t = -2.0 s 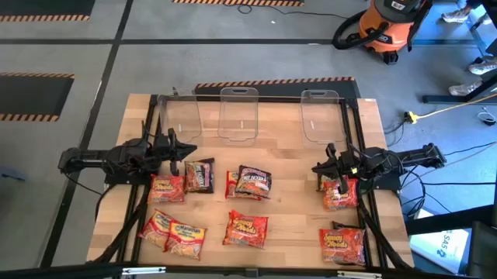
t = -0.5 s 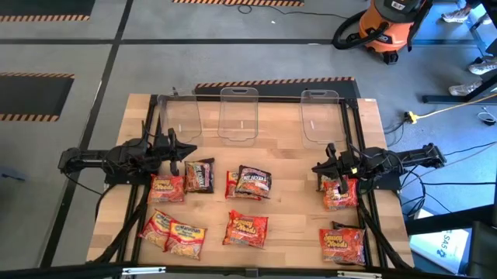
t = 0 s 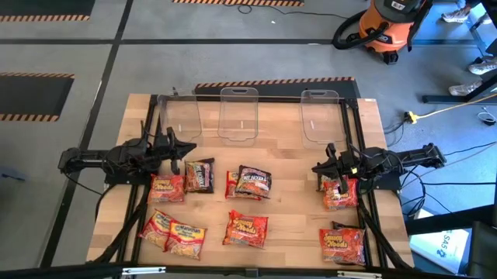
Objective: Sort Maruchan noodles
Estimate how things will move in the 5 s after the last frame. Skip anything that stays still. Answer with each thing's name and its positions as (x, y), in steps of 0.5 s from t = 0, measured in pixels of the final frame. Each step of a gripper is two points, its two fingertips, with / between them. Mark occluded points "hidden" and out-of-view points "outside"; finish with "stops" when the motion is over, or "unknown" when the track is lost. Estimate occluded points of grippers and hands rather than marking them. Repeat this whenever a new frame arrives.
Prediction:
robot's left gripper: (196, 144)/(197, 145) (196, 144)/(196, 144) (197, 140)/(197, 141) (215, 151)/(215, 151) (225, 168)/(225, 169) (230, 174)/(230, 175) (236, 177)/(236, 177) (244, 181)/(244, 182) stops
robot's right gripper: (313, 171)/(313, 171) (314, 169)/(314, 169) (311, 155)/(311, 155) (295, 158)/(295, 158) (282, 177)/(283, 170) (278, 178)/(282, 169) (274, 184)/(278, 180) (263, 191)/(267, 187) (255, 184)/(260, 180) (249, 184)/(252, 177) (248, 183)/(250, 177)

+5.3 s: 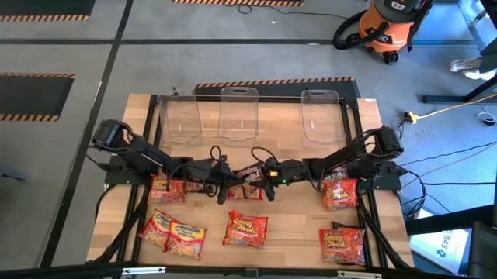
black Maruchan noodle packet: (248, 175) (260, 166) (267, 159) (265, 158) (261, 159) (258, 160) (258, 160) (256, 161) (254, 170) stops
robot's left gripper: (245, 181)/(245, 182) (239, 170)/(239, 171) (239, 158)/(240, 160) (240, 151)/(241, 162) (255, 156)/(256, 170) (260, 157)/(261, 169) (260, 159)/(260, 168) (253, 160)/(254, 168) (249, 171)/(249, 180) stops
robot's right gripper: (249, 183)/(250, 179) (262, 172)/(263, 167) (268, 163)/(269, 157) (266, 162)/(267, 154) (259, 165)/(259, 158) (257, 167)/(257, 160) (257, 169)/(257, 158) (278, 172)/(277, 155) (269, 174)/(268, 157) (255, 172)/(256, 157) (252, 179)/(252, 165)

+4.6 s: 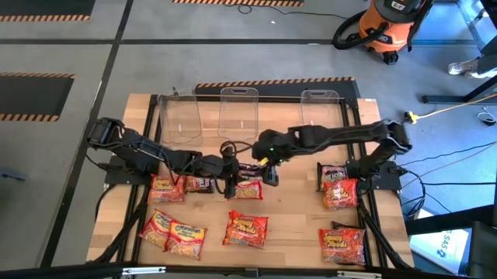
black Maruchan noodle packet: (253, 171) (253, 170) (253, 169) (264, 152) (294, 115) (319, 94) (319, 98) (315, 101) (311, 101) (309, 102) (308, 103)
robot's left gripper: (249, 169)/(250, 178) (249, 168)/(250, 176) (249, 166)/(251, 177) (235, 170)/(236, 182) (236, 174)/(236, 186) (239, 171)/(237, 182) stops
robot's right gripper: (254, 176)/(255, 161) (251, 179)/(251, 165) (250, 174)/(250, 170) (266, 158)/(266, 154) (301, 118)/(302, 114) (320, 99)/(322, 95) (319, 103)/(320, 99) (312, 109)/(313, 105) (306, 105)/(307, 101) (306, 109)/(307, 104) (305, 106)/(308, 98)

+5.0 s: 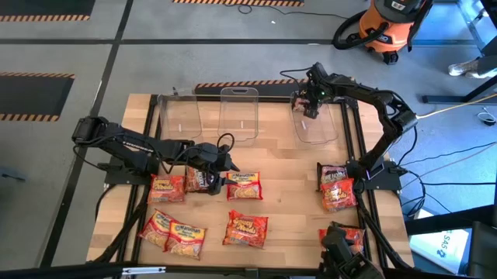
black Maruchan noodle packet: (333, 177) (333, 177) (333, 177) (333, 177) (333, 177) (333, 177) (333, 177) (333, 177) (332, 177) (319, 173) (297, 167)
robot's left gripper: (240, 172)/(238, 183) (240, 172)/(238, 183) (240, 172)/(237, 184) (240, 172)/(238, 184) (238, 175)/(238, 186) (233, 187)/(233, 198) (232, 190)/(231, 201) (233, 187)/(233, 198) (234, 185)/(233, 197) (234, 185)/(233, 197) (236, 177)/(237, 189)
robot's right gripper: (305, 106)/(308, 98) (305, 103)/(308, 94) (303, 101)/(306, 92) (307, 102)/(312, 90) (291, 123)/(294, 110) (287, 166)/(287, 152) (310, 172)/(316, 160) (316, 174)/(325, 165) (319, 172)/(326, 166) (319, 171)/(319, 171) (295, 160)/(295, 160)

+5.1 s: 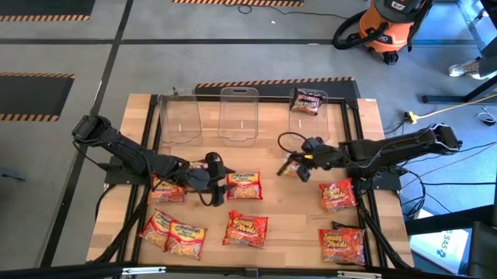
black Maruchan noodle packet: (293, 166) (281, 168) (280, 168) (280, 168) (277, 169) (277, 174) (277, 177) (276, 179) (275, 180) (282, 161) (296, 128)
robot's left gripper: (236, 172)/(238, 184) (246, 163)/(251, 175) (266, 164)/(271, 175) (273, 161)/(279, 170) (275, 163)/(278, 169) (276, 175)/(276, 175) (276, 178)/(276, 178) (276, 177)/(276, 178) (276, 178)/(276, 180) (268, 183)/(268, 189) (262, 190)/(262, 196)
robot's right gripper: (292, 158)/(292, 158) (277, 159)/(277, 159) (276, 159)/(276, 159) (274, 159)/(274, 159) (270, 161)/(270, 161) (275, 162)/(276, 157) (279, 180)/(281, 165) (280, 187)/(281, 174) (280, 184)/(281, 179) (286, 179)/(286, 174) (300, 140)/(301, 135)

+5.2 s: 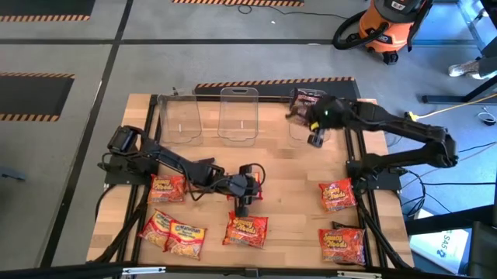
black Maruchan noodle packet: (301, 115) (309, 104) (306, 105) (306, 107) stops
robot's left gripper: (262, 192)/(261, 198) (261, 193)/(261, 199) (262, 193)/(261, 199) (262, 193)/(261, 199) (261, 195)/(261, 201) (261, 196)/(261, 202) (261, 196)/(261, 202) (259, 199)/(258, 205) (233, 198)/(233, 204) (211, 183)/(212, 188) (201, 180)/(203, 185)
robot's right gripper: (305, 123)/(307, 118) (311, 113)/(313, 109) (307, 113)/(309, 109) (304, 117)/(305, 113) (304, 116)/(306, 110) (307, 113)/(311, 103) (309, 110)/(314, 100) (291, 140)/(293, 128) (278, 182)/(278, 170) (270, 187)/(272, 175) (265, 188)/(268, 176)

